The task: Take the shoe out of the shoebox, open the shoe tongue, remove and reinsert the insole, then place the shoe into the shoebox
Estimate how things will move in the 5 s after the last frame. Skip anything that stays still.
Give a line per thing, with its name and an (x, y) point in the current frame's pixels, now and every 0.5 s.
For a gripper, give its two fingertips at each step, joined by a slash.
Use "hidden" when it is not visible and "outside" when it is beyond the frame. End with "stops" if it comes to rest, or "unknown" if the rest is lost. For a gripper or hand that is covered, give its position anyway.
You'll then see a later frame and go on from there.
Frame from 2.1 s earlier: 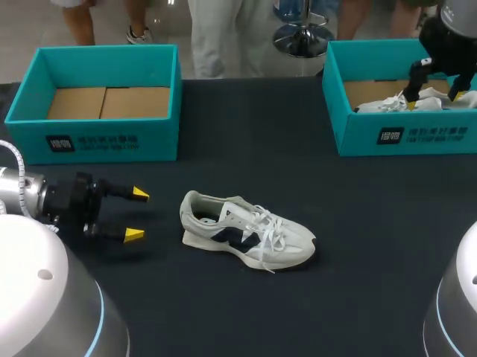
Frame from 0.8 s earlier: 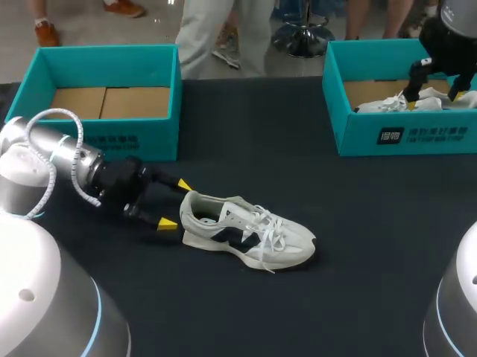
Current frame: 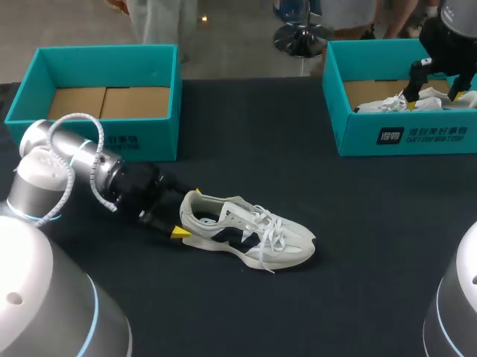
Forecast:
white sneaker with black logo: (246, 233) (246, 232) (245, 226) (242, 220) stops
black insole: (247, 237) (247, 236) (246, 230) (244, 225) stops
robot's left gripper: (204, 206)/(189, 234) (212, 211)/(198, 238) (208, 209)/(198, 234) (202, 205)/(197, 231) (200, 212)/(200, 239) stops
robot's right gripper: (410, 109)/(447, 100) (410, 109)/(447, 100) (410, 109)/(447, 100) (410, 109)/(447, 100) (410, 109)/(447, 100) (410, 109)/(447, 100) (410, 109)/(447, 100) (410, 109)/(447, 100) (410, 109)/(447, 100) (404, 107)/(444, 101) (370, 116)/(412, 115)

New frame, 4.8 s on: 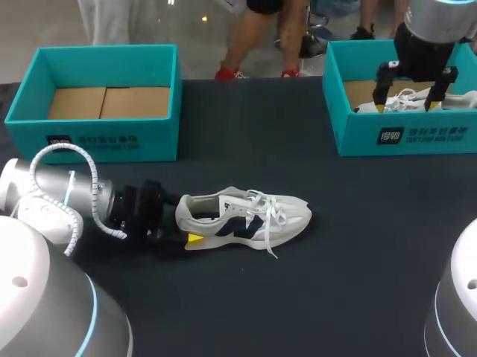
robot's right gripper: (382, 112)/(424, 109) (358, 122)/(400, 121) (358, 121)/(400, 121) (334, 127)/(378, 128) (289, 148)/(333, 152) (267, 155)/(311, 161) (259, 164)/(303, 167) (236, 181)/(279, 182) (222, 196)/(262, 192) (217, 207)/(256, 199) (227, 209)/(255, 203)

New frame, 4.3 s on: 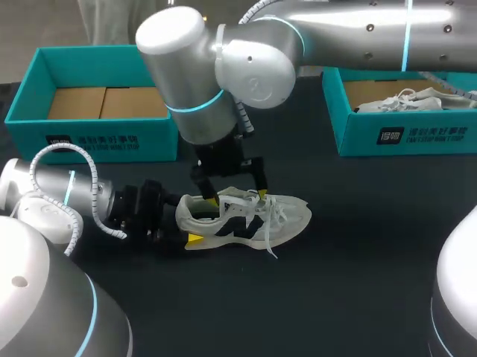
robot's right gripper: (220, 203)/(259, 197) (219, 211)/(256, 202) (237, 202)/(249, 200) (251, 195)/(253, 195) (286, 195)/(287, 195) (296, 203)/(296, 203) (291, 211)/(297, 210) (269, 197)/(304, 194) (247, 174)/(288, 166) (242, 176)/(281, 161) (238, 175)/(269, 149)

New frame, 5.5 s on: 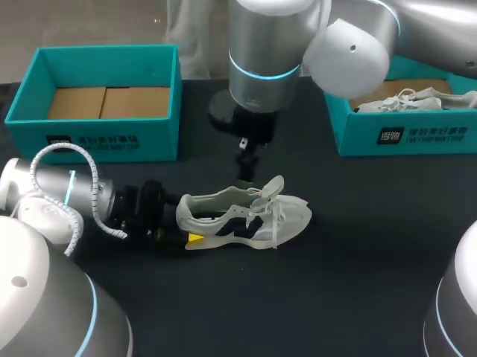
robot's right gripper: (246, 181)/(260, 147) (238, 176)/(245, 145) (238, 169)/(239, 164) (233, 179)/(233, 179) (227, 197)/(227, 197) (231, 207)/(231, 207) (235, 214)/(235, 214) (233, 215)/(234, 210) (234, 221)/(234, 212) (233, 226)/(232, 216) (233, 225)/(233, 220)

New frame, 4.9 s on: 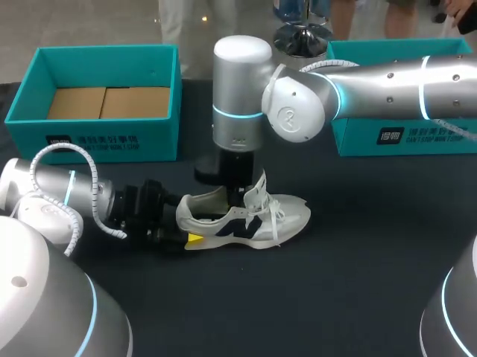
black insole: (244, 223) (245, 222) (245, 220) (243, 215) (241, 211) (231, 207) (226, 205) (226, 205) (218, 198) (212, 187) (207, 177)
robot's right gripper: (233, 226)/(233, 219) (233, 222)/(233, 222) (238, 216)/(238, 216) (245, 209)/(245, 208) (242, 200)/(242, 200) (226, 195)/(226, 195) (217, 195)/(216, 191) (216, 200)/(215, 198) (210, 194)/(209, 193) (201, 179)/(201, 178) (198, 165)/(198, 165)

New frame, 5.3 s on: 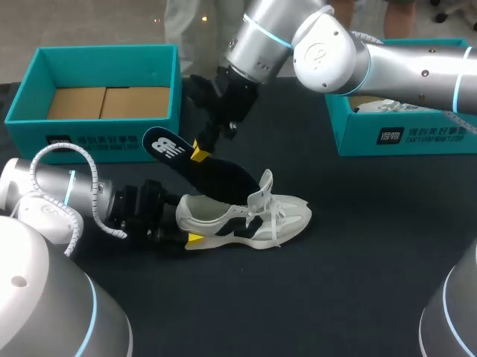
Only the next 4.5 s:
black insole: (204, 170) (204, 170) (200, 146) (197, 122) (198, 109) (196, 106) (198, 101) (210, 103) (216, 103) (238, 97)
robot's right gripper: (194, 160)/(194, 159) (194, 160)/(194, 159) (191, 145)/(190, 144) (191, 112)/(191, 112) (194, 99)/(194, 98) (192, 96)/(192, 95) (194, 89)/(194, 88) (208, 89)/(208, 88) (213, 90)/(213, 89) (238, 81)/(238, 81)

